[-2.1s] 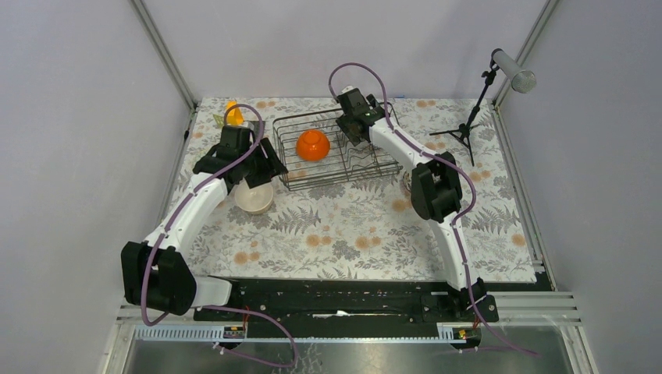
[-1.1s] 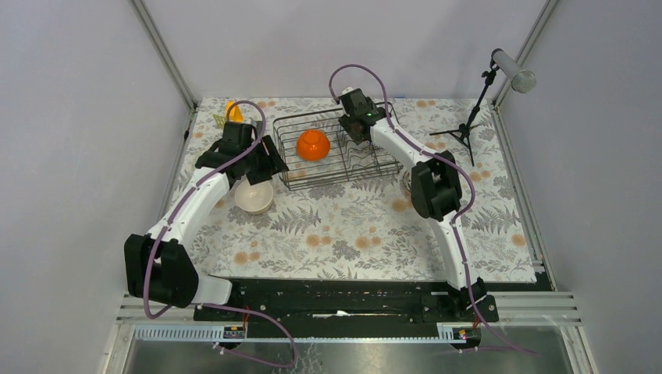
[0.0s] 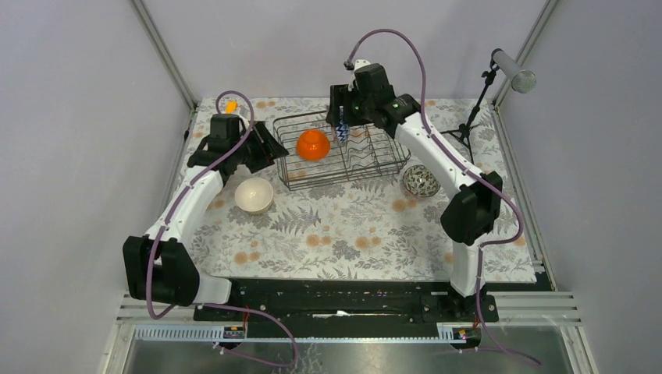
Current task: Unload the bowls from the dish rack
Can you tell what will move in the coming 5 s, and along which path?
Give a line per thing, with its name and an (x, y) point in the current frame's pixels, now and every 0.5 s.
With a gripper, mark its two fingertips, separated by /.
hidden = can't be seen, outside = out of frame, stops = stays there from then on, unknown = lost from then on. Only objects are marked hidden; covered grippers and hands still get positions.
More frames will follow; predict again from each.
red patterned bowl: (341, 127) (312, 143) (302, 139) (304, 145) (303, 152) (302, 154) (309, 156) (317, 158) (325, 160) (377, 163) (417, 168)
robot's left gripper: (275, 161)/(288, 152) (284, 156)/(295, 145) (286, 156)/(295, 147) (291, 152)/(291, 152) (286, 157)/(286, 157) (284, 154)/(284, 154) (289, 155)/(289, 155) (294, 156)/(294, 156) (290, 149)/(305, 145) stops
robot's right gripper: (327, 120)/(348, 117) (310, 133)/(324, 141) (307, 128)/(316, 138) (306, 134)/(317, 146) (312, 140)/(332, 142) (316, 151)/(330, 149) (318, 154)/(330, 151) (328, 154)/(330, 154) (345, 159)/(345, 159) (402, 168)/(403, 168) (436, 182)/(437, 183)

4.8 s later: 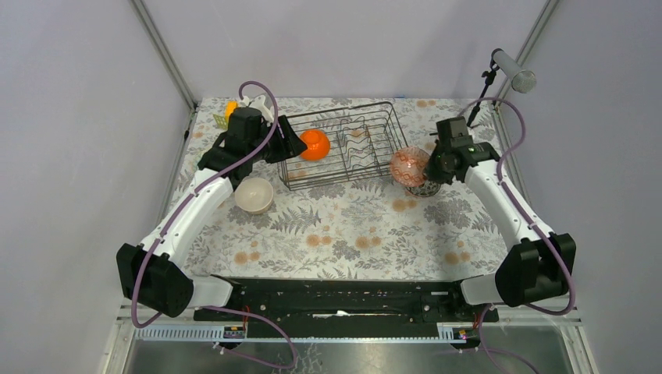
red patterned bowl: (410, 166) (426, 170) (424, 174) (421, 176) stops
robot's left gripper: (292, 150)/(307, 146) (294, 149)/(308, 145) (294, 149)/(308, 146) (293, 150)/(308, 147) (293, 150)/(308, 146) (293, 150)/(308, 147) (293, 150)/(308, 147) (294, 150)/(308, 146) (293, 150)/(308, 146) (272, 145)/(296, 138) (262, 152)/(287, 144)
robot's right gripper: (427, 177)/(428, 177) (439, 184)/(440, 185) (437, 189)/(438, 189) (433, 185)/(438, 191) (431, 183)/(439, 191) (438, 184)/(439, 185) (437, 186)/(437, 186) (433, 184)/(433, 184) (430, 177)/(437, 183) (417, 155)/(435, 164) (342, 138)/(369, 141)

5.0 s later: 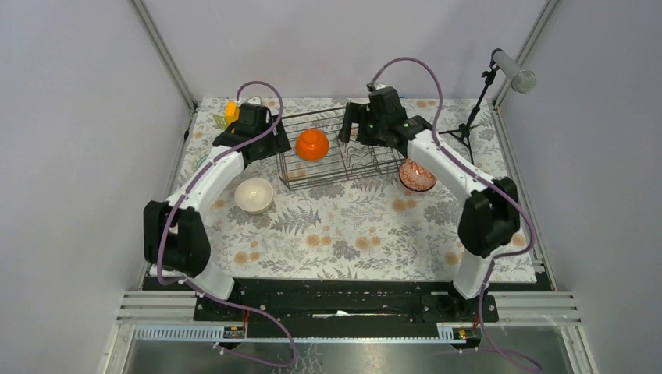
robot's left gripper: (263, 154)/(287, 146) (272, 158)/(281, 155) (281, 161)/(281, 161) (283, 167)/(291, 165) (277, 160)/(286, 157) stops
robot's right gripper: (339, 136)/(366, 139) (320, 132)/(346, 135) (313, 136)/(338, 140) (316, 137)/(335, 138) (313, 156)/(331, 155) (313, 155)/(332, 154) (310, 135)/(326, 134) (314, 147)/(329, 146) (314, 157)/(329, 156) (308, 149)/(332, 150) (310, 141)/(334, 146)

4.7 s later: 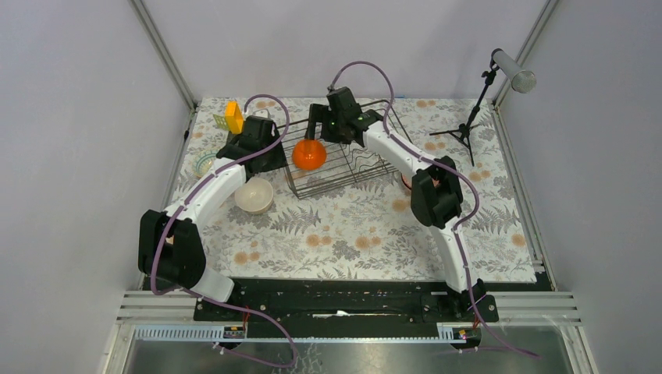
orange bowl with white inside: (309, 155) (309, 155) (309, 155) (308, 156) (306, 157) (303, 158) (301, 157) (301, 154) (303, 149) (315, 141) (329, 136)
robot's left gripper: (275, 164)/(285, 161) (275, 163)/(285, 161) (275, 163)/(285, 161) (275, 163)/(285, 161) (277, 168)/(287, 166) (281, 171)/(291, 168) (283, 174)/(292, 172) (278, 174)/(288, 172) (271, 167)/(281, 164) (266, 161)/(283, 156) (285, 153)/(296, 139)
robot's right gripper: (306, 137)/(331, 140) (310, 145)/(333, 152) (309, 143)/(331, 154) (308, 145)/(329, 154) (306, 147)/(328, 157) (303, 147)/(324, 158) (298, 147)/(317, 158) (299, 145)/(316, 154) (304, 143)/(321, 150) (313, 129)/(330, 137) (338, 128)/(353, 137)

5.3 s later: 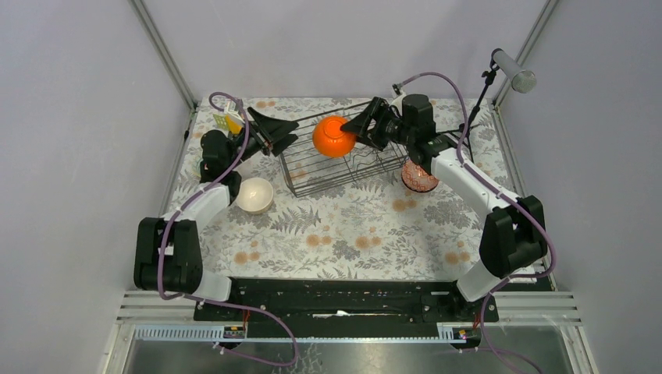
orange bowl with white inside: (334, 136) (323, 130) (323, 135) (324, 146) (338, 174) (364, 205) hidden hidden hidden (355, 209) (355, 209)
robot's left gripper: (297, 134)/(297, 122) (304, 136)/(301, 126) (311, 136)/(309, 134) (319, 141)/(319, 141) (343, 178)/(343, 178) (364, 225)/(364, 225) (358, 226)/(358, 226) (358, 226)/(358, 226) (355, 213)/(363, 227) (329, 196)/(342, 207) (276, 186)/(298, 189)
robot's right gripper: (342, 128)/(354, 137) (335, 121)/(343, 131) (335, 123)/(342, 134) (340, 134)/(354, 145) (361, 140)/(385, 149) (393, 152)/(420, 164) (420, 183)/(448, 197) (432, 198)/(461, 211) (425, 188)/(455, 199) (412, 174)/(441, 185) (401, 166)/(429, 175)

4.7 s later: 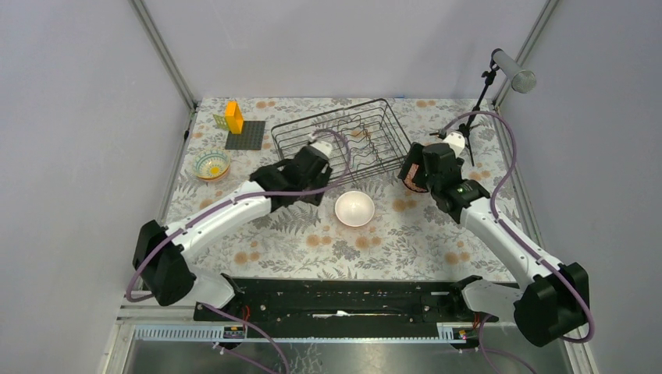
black wire dish rack: (342, 147) (342, 147) (347, 137) (351, 130) stops
robot's left gripper: (301, 187)/(318, 194) (271, 190)/(292, 192) (287, 187)/(304, 189) (296, 164)/(316, 166) (274, 167)/(303, 168) (263, 164)/(293, 164) (257, 170)/(287, 171) (240, 169)/(270, 164) (224, 186)/(250, 179) (231, 181)/(258, 178) (232, 178)/(259, 176)
robot's right gripper: (404, 167)/(432, 177) (399, 166)/(428, 175) (399, 167)/(429, 173) (396, 178)/(425, 176) (415, 168)/(444, 170) (431, 173)/(459, 176) stops

